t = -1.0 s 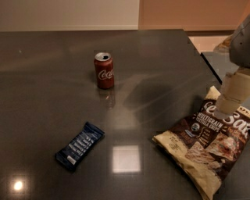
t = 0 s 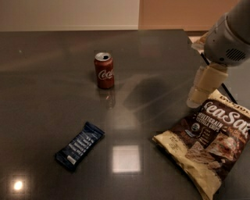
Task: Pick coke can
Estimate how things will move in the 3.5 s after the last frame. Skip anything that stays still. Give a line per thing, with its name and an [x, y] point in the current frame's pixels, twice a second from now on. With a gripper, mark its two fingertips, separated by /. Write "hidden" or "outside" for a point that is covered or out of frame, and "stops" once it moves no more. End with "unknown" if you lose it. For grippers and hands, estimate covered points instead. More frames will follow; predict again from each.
robot gripper: [192, 105]/[193, 46] [156, 94]/[165, 47] [130, 86]/[144, 46] [109, 83]/[126, 49] [99, 83]/[116, 53] [95, 80]/[110, 56] [95, 74]/[106, 58] [96, 70]/[104, 59]

